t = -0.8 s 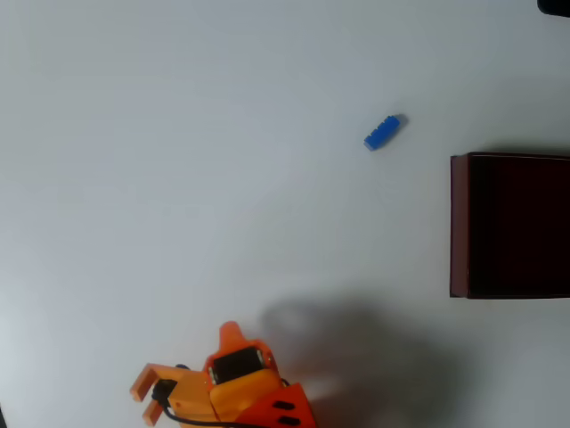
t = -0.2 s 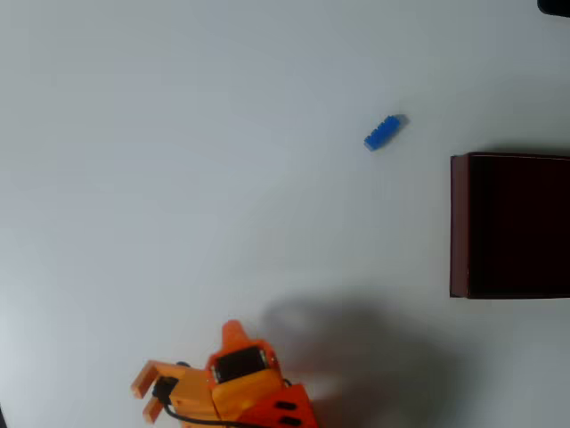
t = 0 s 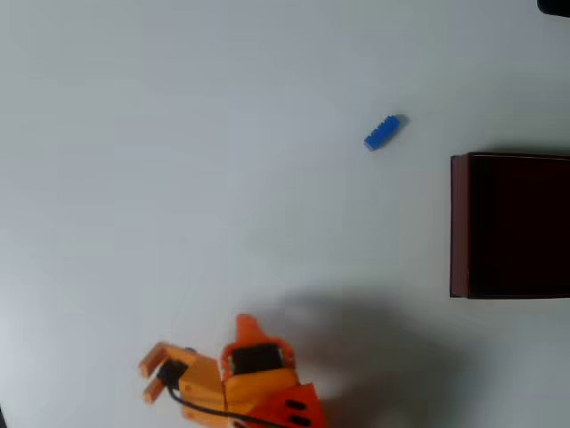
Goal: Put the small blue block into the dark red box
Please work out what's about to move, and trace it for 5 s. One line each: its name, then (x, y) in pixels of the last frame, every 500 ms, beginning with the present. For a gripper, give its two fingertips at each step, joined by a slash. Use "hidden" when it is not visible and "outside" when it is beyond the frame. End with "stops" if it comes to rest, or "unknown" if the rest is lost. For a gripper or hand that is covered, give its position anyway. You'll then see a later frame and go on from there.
small blue block: (382, 133) (382, 133) (382, 133) (382, 133) hidden hidden hidden hidden hidden hidden (498, 218)
gripper: (245, 326)/(245, 325) (263, 302)/(294, 289) (287, 246)/(330, 259) (318, 188)/(357, 209) (338, 161)/(374, 184) (352, 146)/(387, 170) (362, 133)/(396, 157) (373, 129)/(378, 133) (438, 126)/(444, 129) (525, 210)/(532, 213) (518, 237)/(540, 238)

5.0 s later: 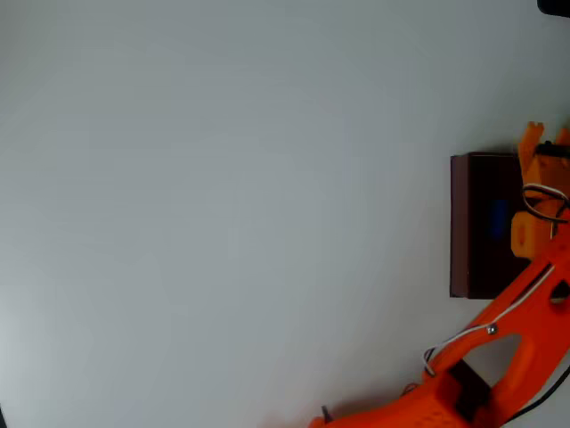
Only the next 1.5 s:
gripper: (518, 237)/(540, 238) (441, 271)/(442, 271) (246, 313)/(246, 313) (210, 344)/(210, 344)

